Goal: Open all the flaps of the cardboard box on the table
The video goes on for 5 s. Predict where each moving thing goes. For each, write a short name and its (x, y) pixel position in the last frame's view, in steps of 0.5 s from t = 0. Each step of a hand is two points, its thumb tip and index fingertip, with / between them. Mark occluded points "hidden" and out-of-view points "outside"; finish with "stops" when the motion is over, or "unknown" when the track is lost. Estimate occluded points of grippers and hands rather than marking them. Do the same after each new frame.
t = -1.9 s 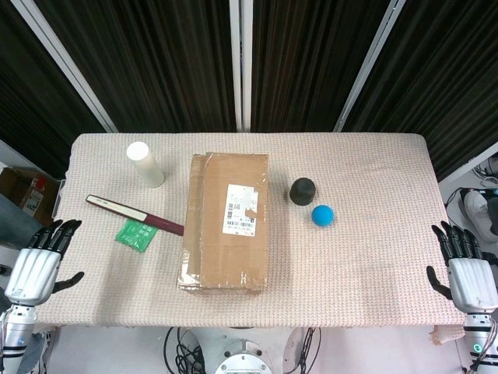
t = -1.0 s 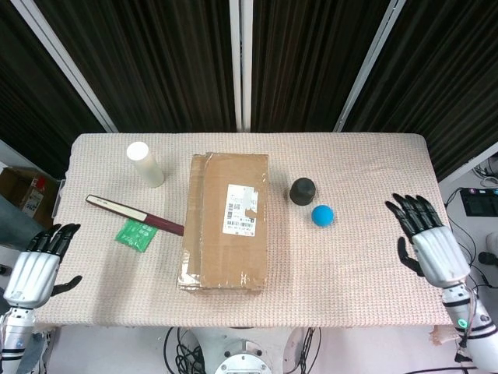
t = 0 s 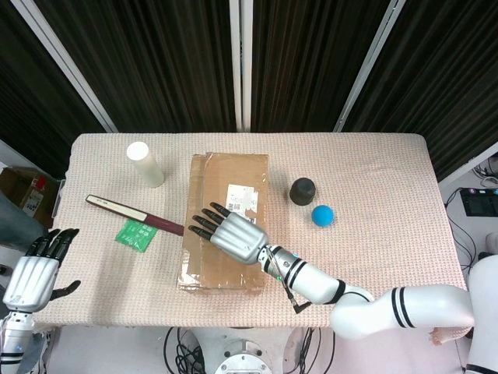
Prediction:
cardboard box: (225, 223) (227, 223) (230, 221) (225, 222) (246, 222) (241, 224) stops
left hand: (79, 282)/(78, 230) (78, 281)/(76, 229) (82, 280)/(82, 228) (88, 279)/(88, 228) (91, 279)/(93, 227) (103, 262)/(105, 210) (200, 231)/(224, 189) (268, 266)/(298, 225) (269, 260)/(287, 221) (259, 249)/(271, 210) (250, 239)/(263, 199)
right hand: (217, 245)/(190, 228) (218, 246)/(200, 232) (233, 236)/(213, 218) (275, 224)/(254, 206) (319, 222)/(301, 213) (391, 214)/(366, 174) (459, 238)/(462, 192) (482, 248)/(487, 203) (485, 245)/(490, 200) (479, 241)/(484, 196) (475, 238)/(477, 192)

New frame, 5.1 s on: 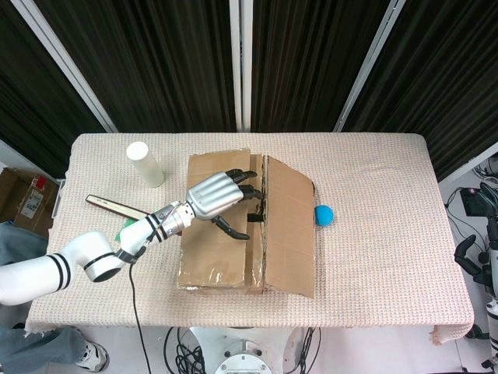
cardboard box: (240, 223) (219, 217) (209, 214) (202, 215) (194, 218) (203, 218) (203, 218) (203, 218) (206, 220) stops
left hand: (248, 238)/(261, 197) (218, 221)/(224, 179) (190, 210)/(187, 169) (157, 207)/(154, 165) (119, 202)/(112, 161) (134, 212)/(130, 174) (206, 235)/(209, 198) (215, 233)/(216, 199) (217, 234)/(219, 200) (224, 240)/(229, 207) (228, 256)/(236, 225)
right hand: (474, 237)/(475, 192) (459, 231)/(459, 187) (446, 228)/(443, 186) (441, 229)/(437, 187) (441, 229)/(436, 187) (449, 232)/(446, 189) (479, 235)/(481, 191) (483, 233)/(486, 188) (482, 232)/(485, 187) stops

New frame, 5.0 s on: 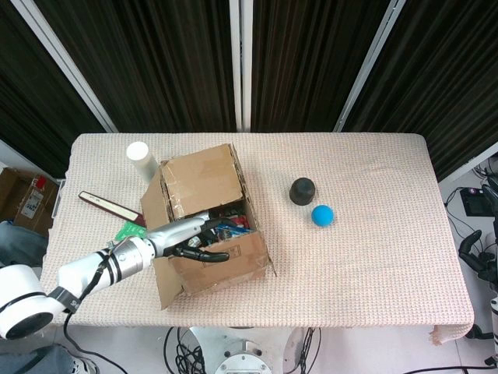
cardboard box: (206, 222) (205, 222) (212, 236) (208, 227) (208, 227) (208, 227) (207, 226) (208, 227) (209, 224) (207, 218) (208, 227)
left hand: (228, 256)/(236, 225) (231, 273)/(240, 249) (210, 277)/(233, 258) (196, 221)/(202, 171) (201, 222)/(222, 169) (206, 214)/(232, 170) (208, 206)/(234, 162) (201, 180)/(224, 137) (187, 149)/(207, 101) (181, 135)/(193, 85) (181, 169)/(188, 116)
right hand: (479, 231)/(482, 186) (477, 231)/(479, 187) (474, 232)/(475, 188) (470, 232)/(471, 188) (479, 233)/(481, 188) (492, 233)/(494, 190) (494, 232)/(496, 190) (492, 231)/(496, 189) (490, 231)/(493, 189) (496, 233)/(496, 192) (496, 235)/(496, 194)

